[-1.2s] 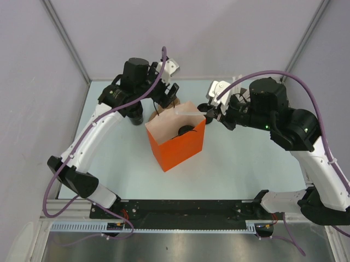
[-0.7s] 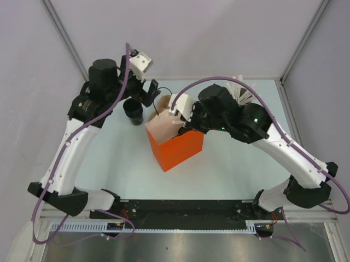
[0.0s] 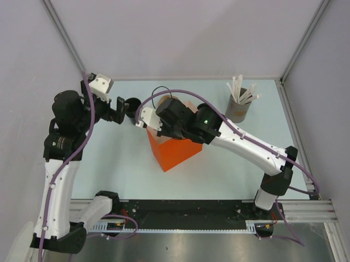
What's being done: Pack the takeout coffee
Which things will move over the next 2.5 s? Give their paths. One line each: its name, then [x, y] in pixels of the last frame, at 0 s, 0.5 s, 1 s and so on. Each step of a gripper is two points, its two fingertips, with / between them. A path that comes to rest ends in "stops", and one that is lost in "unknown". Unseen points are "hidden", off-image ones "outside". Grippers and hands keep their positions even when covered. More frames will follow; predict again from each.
robot's left gripper: [106, 93]/[128, 103] [105, 97]/[126, 107] [104, 99]/[126, 108] [106, 100]/[127, 110] [107, 100]/[128, 110] [89, 91]/[114, 98]
robot's right gripper: [172, 126]/[172, 126] [166, 133]/[166, 131] [160, 138]/[163, 119] [162, 118]/[171, 95] [200, 86]/[220, 66] [245, 82]/[274, 69]

